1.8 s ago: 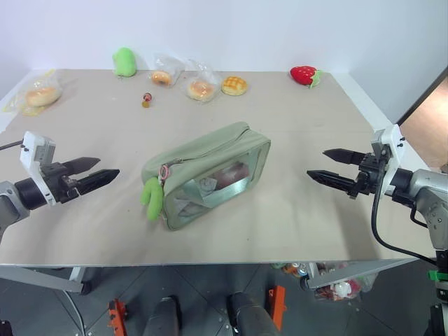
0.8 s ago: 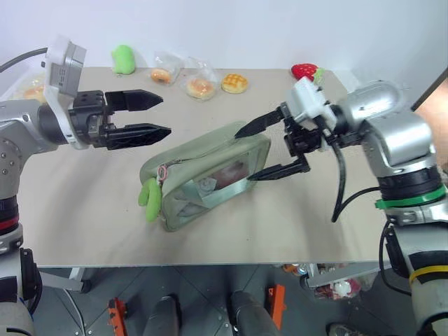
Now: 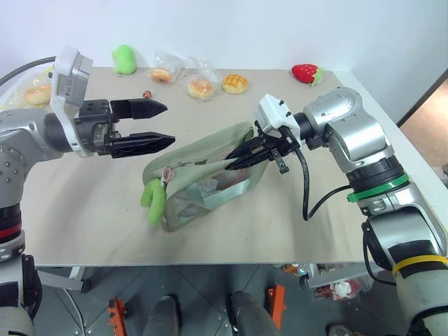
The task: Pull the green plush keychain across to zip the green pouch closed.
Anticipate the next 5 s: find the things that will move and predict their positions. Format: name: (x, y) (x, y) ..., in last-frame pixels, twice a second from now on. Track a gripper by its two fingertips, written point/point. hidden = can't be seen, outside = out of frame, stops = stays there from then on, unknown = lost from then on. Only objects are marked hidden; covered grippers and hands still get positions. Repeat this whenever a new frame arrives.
green zippered pouch: (205, 175) (207, 174) (208, 167) (208, 160) (210, 164) (210, 165) (210, 165) (211, 167) (209, 166) (209, 167) (208, 175)
left gripper: (167, 108)/(176, 139) (165, 102)/(174, 132) (152, 95)/(163, 124) (139, 88)/(152, 116) (138, 94)/(151, 119) (133, 112)/(146, 134) (132, 116)/(145, 136) (132, 116)/(146, 136) (127, 108)/(143, 122) (144, 128)/(153, 137) (156, 142)/(158, 151)
right gripper: (225, 160)/(225, 168) (230, 156)/(227, 165) (221, 141)/(220, 153) (213, 127)/(212, 141) (222, 105)/(222, 138) (272, 105)/(271, 139) (265, 136)/(265, 167) (264, 152)/(260, 162) (261, 150)/(258, 158) stops

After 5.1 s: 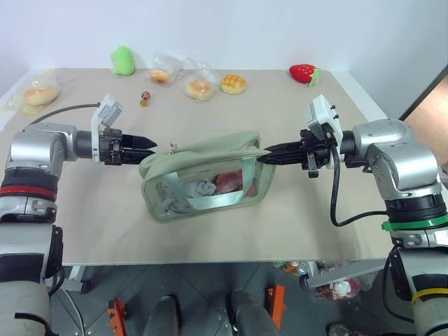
green zippered pouch: (208, 177) (206, 178) (205, 178) (204, 177) (204, 176) (203, 180) (202, 181) (203, 177) (203, 170) (204, 166) (204, 171)
green plush keychain: hidden hidden hidden hidden (182, 146) (178, 150) (179, 150) (180, 135) (184, 109) (197, 99) (208, 129)
left gripper: (158, 145)/(158, 154) (165, 153)/(162, 159) (165, 148)/(164, 152) (159, 135)/(163, 143) (153, 123)/(162, 134) (158, 148)/(157, 160) (172, 148)/(171, 154) (180, 134)/(179, 138) (186, 111)/(186, 115) (196, 103)/(195, 110) (202, 126)/(198, 141)

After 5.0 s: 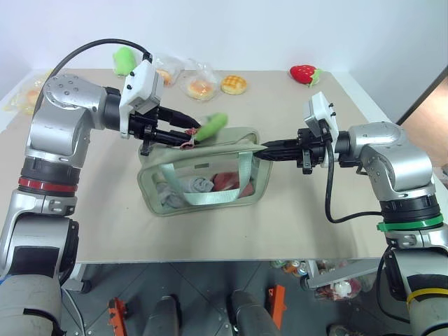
green zippered pouch: (204, 171) (203, 171) (200, 174) (200, 174) (200, 173) (203, 171) (209, 169) (212, 169) (213, 169) (212, 168) (211, 166)
green plush keychain: (208, 129) (173, 180) (173, 181) (173, 183) (172, 180) (172, 171) (177, 165) (181, 166) (184, 166) (184, 164) (184, 162)
left gripper: (202, 126)/(198, 141) (189, 99)/(190, 134) (130, 123)/(133, 148) (131, 161)/(134, 184) (139, 169)/(144, 185) (149, 165)/(150, 168) (156, 156)/(157, 159) (160, 157)/(161, 159) stops
right gripper: (257, 147)/(253, 154) (255, 148)/(251, 155) (253, 150)/(249, 158) (253, 150)/(249, 158) (254, 150)/(250, 158) (257, 142)/(253, 153) (271, 105)/(267, 131) (227, 138)/(222, 165) (205, 164)/(196, 188) (205, 160)/(192, 183) (197, 152)/(183, 175)

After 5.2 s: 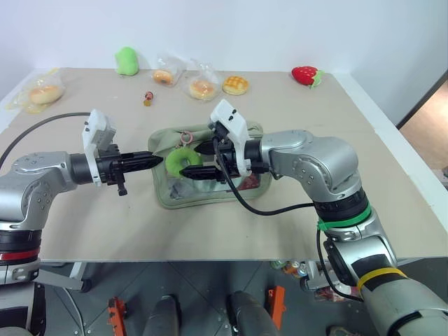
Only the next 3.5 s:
green plush keychain: (183, 161) (186, 154) (204, 120) (260, 114) (297, 131) (291, 164) (285, 168) (279, 173)
right gripper: (194, 149)/(179, 172) (191, 144)/(187, 151) (209, 107)/(206, 113) (263, 97)/(261, 106) (299, 119)/(298, 125) (296, 153)/(294, 160) (295, 151)/(291, 164) (294, 149)/(288, 169)

